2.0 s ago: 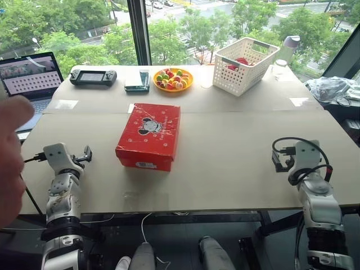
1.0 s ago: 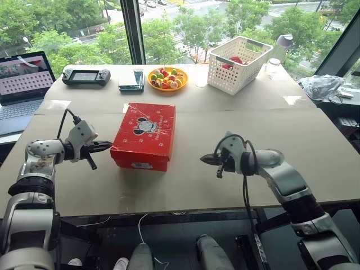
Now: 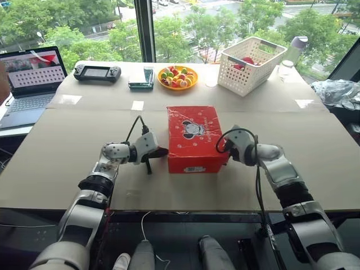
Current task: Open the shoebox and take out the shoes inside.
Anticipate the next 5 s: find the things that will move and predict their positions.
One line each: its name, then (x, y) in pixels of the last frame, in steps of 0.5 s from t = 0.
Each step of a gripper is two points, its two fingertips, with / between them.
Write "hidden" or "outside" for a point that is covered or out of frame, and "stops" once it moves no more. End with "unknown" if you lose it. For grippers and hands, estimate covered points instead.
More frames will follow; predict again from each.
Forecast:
red shoebox: (195, 140) (195, 141) (190, 140) (188, 140) (185, 133) (162, 137) (160, 138) (161, 138) (161, 138) (162, 137) (165, 138)
left gripper: (169, 150)/(169, 152) (154, 149)/(154, 151) (142, 164)/(142, 166) (146, 180)/(146, 182) (148, 178)/(148, 179) (151, 177)/(151, 179) (137, 175)/(137, 177) (127, 171)/(127, 174) (129, 153)/(129, 155) (131, 134)/(131, 136) (133, 127)/(133, 129)
right gripper: (219, 148)/(219, 150) (222, 153)/(222, 155) (223, 159)/(223, 161) (215, 151)/(215, 153) (209, 133)/(209, 136) (192, 88)/(192, 90) (194, 121)/(194, 123) (193, 135)/(194, 135) (189, 137)/(192, 135) (184, 140)/(190, 135) (187, 140)/(193, 135)

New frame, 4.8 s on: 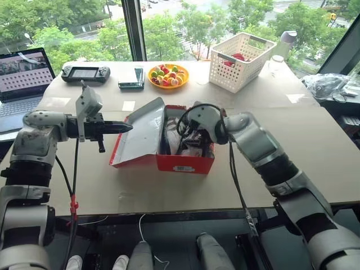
red shoebox: (164, 137) (168, 138) (172, 139) (175, 140) (174, 139) (176, 139) (174, 141) (171, 142) (172, 142) (171, 142) (169, 143)
white sneaker with brown stripes: (196, 139) (200, 138) (205, 138) (208, 137) (208, 135) (209, 135) (209, 132) (205, 120) (219, 112) (253, 126) (259, 131)
white sneaker with brown stripes: (173, 137) (176, 137) (178, 137) (180, 137) (180, 136) (181, 137) (180, 137) (178, 135) (178, 134) stops
left gripper: (133, 127)/(133, 128) (134, 127)/(134, 129) (134, 128)/(134, 130) (135, 129)/(135, 130) (135, 128)/(135, 130) (135, 128)/(135, 130) (135, 127)/(135, 129) (136, 127)/(136, 128) (137, 126)/(137, 128) (138, 127)/(138, 129) (140, 129)/(140, 130)
right gripper: (185, 140)/(191, 135) (191, 140)/(196, 135) (196, 139)/(200, 135) (201, 138)/(204, 135) (201, 137)/(205, 134) (202, 137)/(205, 134) (204, 129)/(206, 126) (207, 111)/(208, 109) (224, 105)/(225, 102) (255, 122)/(256, 119) (259, 129)/(262, 124)

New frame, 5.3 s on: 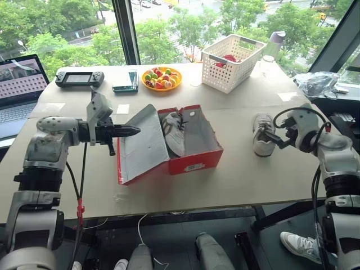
red shoebox: (168, 143) (168, 143) (168, 143) (168, 143) (166, 143) (167, 141) (172, 136) (177, 135) stops
white sneaker with brown stripes: (263, 134) (263, 134) (264, 134) (265, 134) (265, 134) (264, 134) hidden (272, 138) (270, 137) (270, 137) (273, 138)
white sneaker with brown stripes: (174, 134) (174, 134) (174, 133) (174, 133) (174, 134) (177, 131) (195, 116) (246, 87) (271, 102) (265, 114) (255, 128)
left gripper: (141, 129)/(141, 131) (142, 130)/(142, 132) (143, 132)/(143, 133) (143, 133)/(143, 135) (141, 134)/(141, 135) (141, 133)/(141, 135) (141, 133)/(141, 135) (144, 131)/(144, 133) (149, 125)/(149, 127) (151, 120)/(151, 122) (153, 128)/(153, 130)
right gripper: (262, 134)/(266, 127) (233, 128)/(239, 120) (200, 122)/(203, 116) (171, 120)/(173, 115) (167, 130)/(170, 123) (172, 127)/(173, 124) (191, 113)/(192, 110) (243, 85)/(244, 82) (269, 100)/(271, 97) (263, 110)/(265, 107) (251, 124)/(254, 121)

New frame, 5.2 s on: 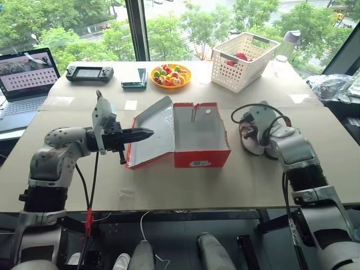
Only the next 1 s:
left gripper: (154, 132)/(154, 134) (154, 132)/(154, 134) (129, 129)/(130, 131)
right gripper: (247, 129)/(250, 126) (245, 125)/(256, 114) (248, 119)/(255, 113)

